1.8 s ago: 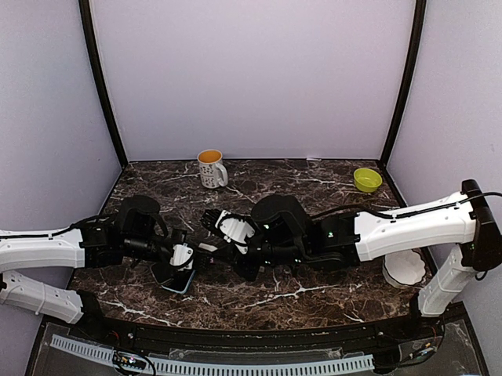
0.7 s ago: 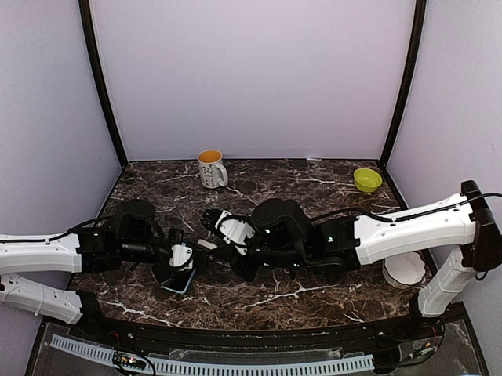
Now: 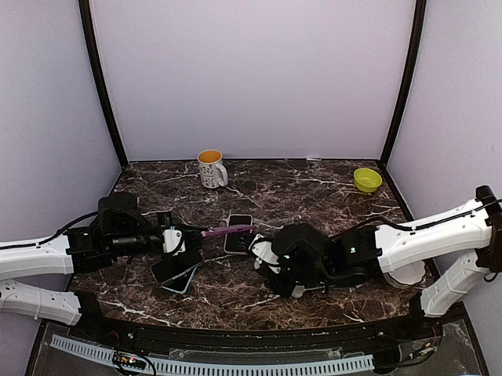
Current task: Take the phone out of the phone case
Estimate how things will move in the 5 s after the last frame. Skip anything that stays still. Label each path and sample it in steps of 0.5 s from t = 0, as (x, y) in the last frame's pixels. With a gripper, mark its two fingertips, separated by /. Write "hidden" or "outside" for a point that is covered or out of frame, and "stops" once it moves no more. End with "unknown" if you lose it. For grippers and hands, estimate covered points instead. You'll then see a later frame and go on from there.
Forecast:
purple phone: (224, 230) (226, 217) (226, 217) (227, 217) (227, 219) (228, 219) (229, 220) (231, 225) (231, 231) (232, 232) (232, 226)
beige phone case with ring: (279, 276) (320, 215) (320, 209) (312, 205) (308, 207) stops
robot's left gripper: (207, 231)/(207, 235) (206, 219)/(207, 223) (206, 219)/(207, 222) (206, 219)/(207, 223) (207, 221)/(208, 224) (207, 220)/(208, 224) (208, 220)/(208, 224) (211, 226)/(212, 230) (212, 229)/(212, 232) (211, 232)/(212, 236) (211, 212)/(214, 246)
robot's right gripper: (259, 269)/(261, 266) (304, 199)/(305, 198) (309, 188)/(310, 188) (298, 187)/(299, 187) (294, 193)/(298, 193) (287, 184)/(302, 184) (276, 198)/(291, 179) (265, 250)/(268, 213) (251, 236)/(252, 217) (250, 234)/(250, 232) (262, 229)/(262, 226)

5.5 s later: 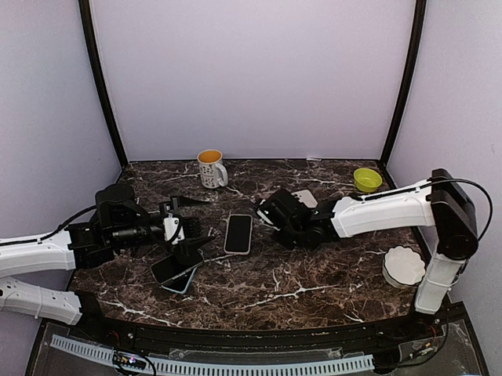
black-screen phone: (238, 234) (238, 234) (238, 234) (238, 234) (238, 234) (238, 234) (238, 234) (243, 238) (249, 244) (257, 251) (266, 258)
pale pink phone case: (238, 234) (238, 234) (238, 234) (238, 234) (238, 234) (238, 234) (238, 234) (243, 238) (249, 244) (257, 251) (266, 258)
robot's left gripper: (209, 204)/(214, 237) (207, 199)/(214, 231) (207, 199)/(213, 231) (207, 199)/(213, 231) (195, 181)/(206, 209) (174, 163)/(190, 186) (172, 162)/(188, 183) (172, 162)/(187, 183) (172, 162)/(187, 183) (173, 163)/(188, 183) (176, 165)/(190, 186)
robot's right gripper: (285, 222)/(287, 220) (291, 223)/(292, 222) (286, 224)/(289, 221) (278, 233)/(283, 226) (258, 218)/(277, 209) (234, 213)/(266, 215) (227, 227)/(259, 229) (225, 237)/(256, 236) (226, 241)/(251, 238) (252, 263)/(274, 251) (257, 270)/(284, 255)

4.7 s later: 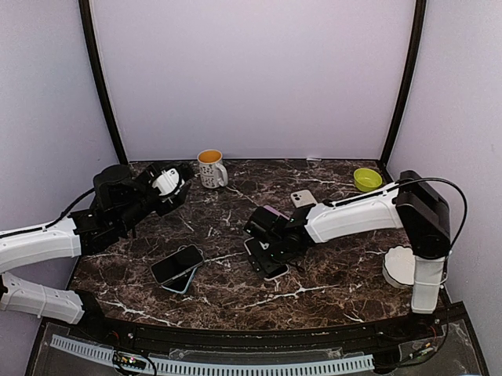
black-screen phone: (266, 258) (266, 258) (266, 257) (268, 256) (270, 256) (272, 257) (273, 248) (271, 220) (266, 196) (253, 183) (240, 189)
pale pink phone case: (266, 258) (266, 258) (266, 257) (268, 256) (270, 256) (272, 257) (273, 248) (271, 220) (266, 196) (253, 183) (240, 189)
robot's left gripper: (174, 163)/(188, 184) (176, 165)/(190, 186) (176, 161)/(191, 182) (177, 157)/(192, 178) (181, 164)/(195, 184) (181, 167)/(196, 186) (183, 157)/(200, 174) (190, 168)/(206, 183) (208, 180)/(220, 191) (214, 172)/(216, 175) (219, 171)/(219, 170)
robot's right gripper: (257, 269)/(282, 254) (256, 270)/(284, 256) (258, 269)/(286, 257) (267, 277)/(292, 262) (256, 270)/(283, 258) (260, 267)/(282, 257) (268, 264)/(290, 251) (270, 237)/(293, 221) (267, 217)/(291, 200) (253, 206)/(276, 188) (241, 213)/(264, 191)

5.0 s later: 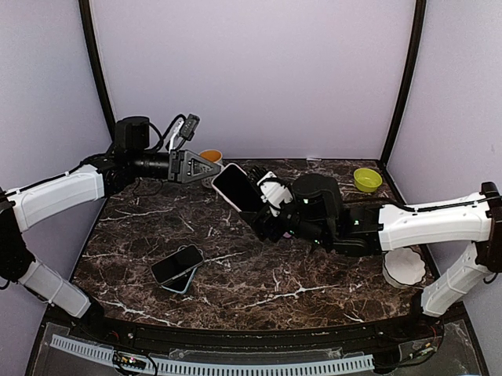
black-screen phone: (239, 190) (238, 185) (238, 179) (236, 176) (229, 174) (219, 144) (219, 121) (225, 114) (228, 116) (227, 121) (236, 133)
pale pink phone case: (239, 190) (238, 185) (238, 179) (236, 176) (229, 174) (219, 144) (219, 121) (225, 114) (228, 116) (227, 121) (236, 133)
robot's left gripper: (219, 171)/(219, 171) (216, 172)/(219, 172) (218, 172)/(218, 172) (218, 172)/(218, 172) (205, 165)/(206, 165) (194, 140)/(195, 139) (190, 117)/(189, 115) (199, 117)/(198, 115) (200, 117)/(200, 114) (201, 119)/(200, 117) (193, 133)/(194, 126)
robot's right gripper: (241, 213)/(264, 191) (240, 208)/(263, 186) (239, 200)/(263, 179) (236, 202)/(260, 180) (233, 152)/(268, 143) (252, 155)/(276, 158) (259, 138)/(264, 147) (250, 126)/(250, 137) (249, 118)/(249, 123) (246, 125)/(246, 126) (255, 139)/(255, 140)

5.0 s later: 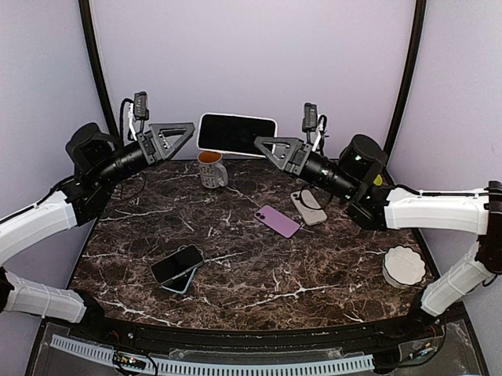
black-screen phone: (238, 135) (256, 153) (273, 190) (263, 227) (257, 238) (251, 248) (249, 255) (246, 261) (245, 268) (243, 271) (242, 273)
pale pink phone case: (238, 135) (256, 153) (273, 189) (263, 224) (256, 235) (250, 246) (248, 252) (245, 259) (244, 265) (242, 268) (242, 270)
robot's left gripper: (191, 133)/(193, 126) (192, 146)/(198, 161) (199, 183)/(194, 212) (207, 221)/(197, 248) (212, 244)/(203, 264) (215, 258)/(207, 273) (215, 265)/(209, 275) (212, 274)/(208, 281) (210, 281)/(206, 287) (209, 284)/(206, 289) (209, 286)/(205, 291)
robot's right gripper: (257, 140)/(257, 141) (271, 157)/(272, 157) (294, 191)/(295, 188) (288, 229)/(287, 224) (281, 240)/(280, 236) (274, 244)/(273, 240) (272, 249)/(271, 245) (270, 255)/(268, 251) (268, 262)/(265, 258) stops

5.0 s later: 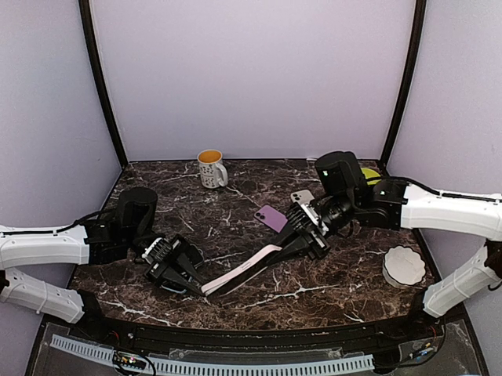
black-screen phone: (242, 273) (243, 275) (246, 275) (251, 278) (252, 280) (250, 267) (255, 239) (264, 214) (259, 224) (255, 229) (251, 233)
pale pink phone case: (242, 269) (242, 272) (245, 271) (248, 270) (248, 271) (248, 261) (254, 235) (263, 209) (259, 218) (254, 224) (251, 228)
robot's left gripper: (209, 286)/(205, 291) (210, 287)/(207, 292) (213, 284)/(210, 289) (214, 278)/(212, 283) (215, 263)/(211, 277) (212, 243)/(208, 267) (195, 205)/(199, 223) (194, 206)/(198, 222) (203, 229)/(202, 244) (204, 235)/(202, 252) (205, 237)/(202, 254)
robot's right gripper: (266, 265)/(263, 261) (267, 267)/(264, 263) (269, 267)/(266, 263) (269, 266)/(266, 262) (271, 271)/(268, 267) (270, 261)/(269, 257) (273, 240)/(273, 236) (280, 216)/(281, 212) (280, 226)/(281, 221) (276, 236)/(276, 231) (271, 238)/(271, 233)

